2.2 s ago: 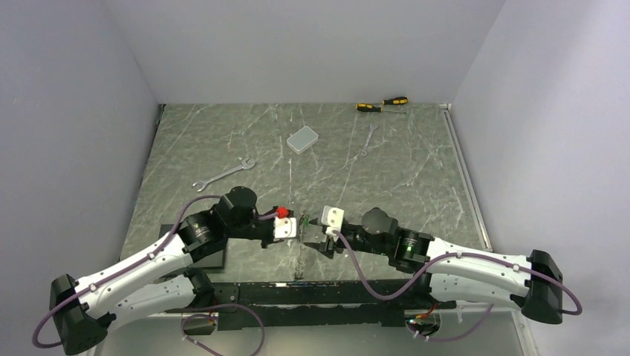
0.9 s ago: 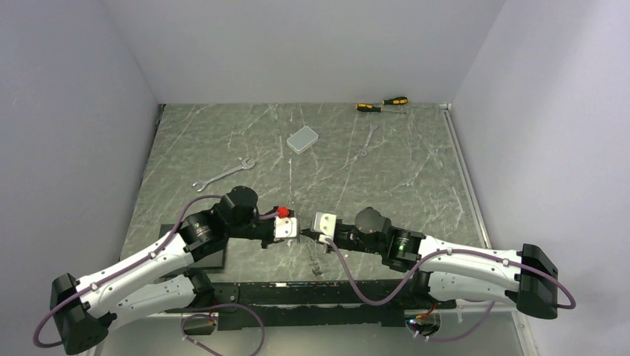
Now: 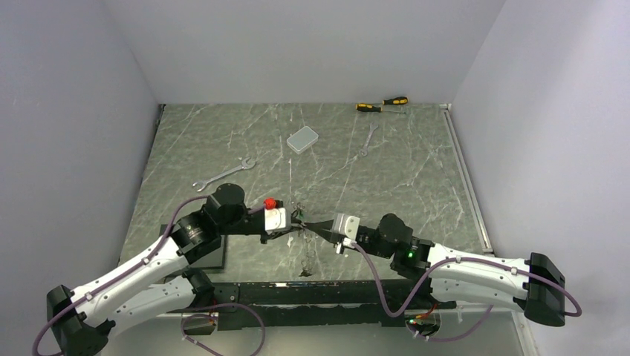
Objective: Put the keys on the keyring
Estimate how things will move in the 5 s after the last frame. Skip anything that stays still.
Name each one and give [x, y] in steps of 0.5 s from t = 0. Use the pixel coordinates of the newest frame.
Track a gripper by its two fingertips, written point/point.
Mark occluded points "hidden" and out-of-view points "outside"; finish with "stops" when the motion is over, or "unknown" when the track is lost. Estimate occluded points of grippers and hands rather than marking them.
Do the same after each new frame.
large metal keyring plate: [302, 236] [312, 233] [317, 226] [301, 236] [302, 236] [308, 236] [304, 238] stops
key with green tag: [297, 213] [293, 218] hidden [298, 209] [313, 213] [312, 209] [299, 209] [294, 209] stops
key with black tag: [305, 272] [321, 262] [312, 261] [299, 270] [288, 277] [312, 274] [312, 272] [303, 272] stops

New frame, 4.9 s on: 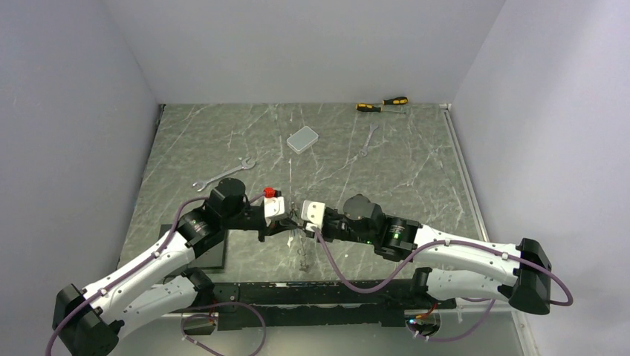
large metal keyring plate: [300, 236] [299, 235] [300, 235] [304, 235] [308, 232] [308, 230] [304, 229] [302, 229] [306, 223] [302, 229] [299, 229]
key with green tag: [292, 211] [293, 212] [296, 213] [304, 212] [310, 209] [314, 206] [318, 205] [310, 204] [294, 203] [315, 207] [319, 210]
key with black tag: [304, 267] [304, 270] [300, 269] [302, 269] [307, 266] [303, 265] [290, 261] [294, 262] [322, 250] [292, 268] [282, 261]
robot's left gripper: [296, 226]/[296, 226] [296, 226]/[296, 226] [296, 226]/[296, 226] [296, 216]/[297, 226] stops
robot's right gripper: [297, 226]/[298, 218] [296, 224]/[297, 220] [296, 224]/[296, 223] [304, 219]/[304, 219] [305, 217]/[305, 217] [305, 212]/[305, 212] [302, 211]/[303, 211] [301, 209]/[301, 209] [302, 210]/[302, 210] [300, 213]/[300, 213] [301, 217]/[302, 214]

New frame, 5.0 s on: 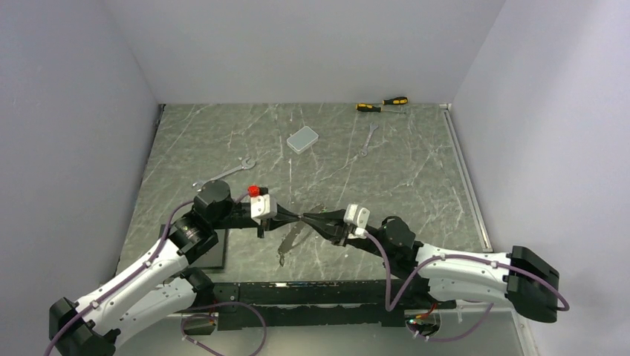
large metal keyring plate: [298, 229] [296, 235] [293, 237] [292, 236] [298, 235] [298, 238] [300, 238] [299, 237] [299, 231] [292, 234] [283, 213]
key with green tag: [319, 210] [310, 213] hidden hidden [309, 213] [304, 212] [305, 213] [297, 213] [282, 215] hidden hidden
key with black tag: [282, 261] [289, 268] [283, 270] [274, 268] [290, 267] [298, 275] [299, 275] [301, 274] [315, 257] [306, 272] [281, 246]
robot's left gripper: [299, 217]/[299, 217] [291, 223]/[291, 223] [289, 225]/[289, 225] [289, 225]/[289, 225] [287, 211]/[289, 224] [293, 218]/[294, 230] [296, 231]/[296, 232] [295, 231]/[295, 231] [294, 230]/[294, 230] [289, 221]/[289, 221] [279, 209]/[279, 209]
robot's right gripper: [301, 218]/[303, 214] [300, 230]/[304, 214] [292, 228]/[294, 217] [291, 224]/[291, 223] [298, 222]/[298, 222] [297, 226]/[298, 225] [295, 223]/[295, 223] [295, 224]/[295, 223] [296, 221]/[296, 221] [296, 231]/[305, 203] [295, 238]/[305, 210]

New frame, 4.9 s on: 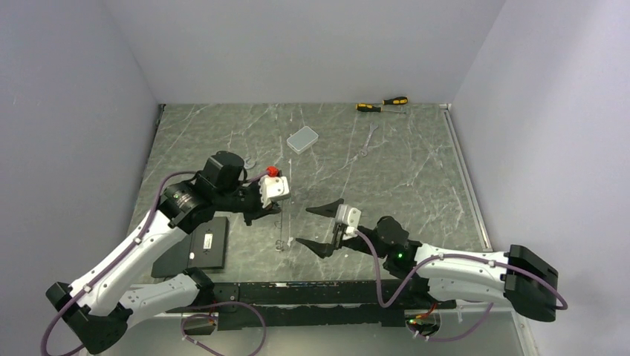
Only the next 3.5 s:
large metal keyring plate: [282, 213] [295, 210] [304, 183] [282, 189] [262, 188] [257, 190] stops
key with green tag: hidden [300, 194] hidden [245, 201] [235, 212] stops
key with black tag: [280, 246] [290, 251] [311, 207] [315, 180] [295, 182] stops
robot's left gripper: [280, 210]/[280, 210] [295, 194]/[295, 194] [301, 145]/[301, 145] [265, 204]/[265, 204] [251, 207]/[251, 207] [261, 223]/[285, 222] [236, 189]/[263, 194] [193, 186]/[227, 186]
robot's right gripper: [296, 238]/[305, 209] [311, 216]/[330, 194] [335, 208]/[358, 190] [336, 215]/[357, 199] [335, 219]/[355, 203] [333, 218]/[355, 202] [335, 205]/[361, 189] [353, 199]/[378, 191]

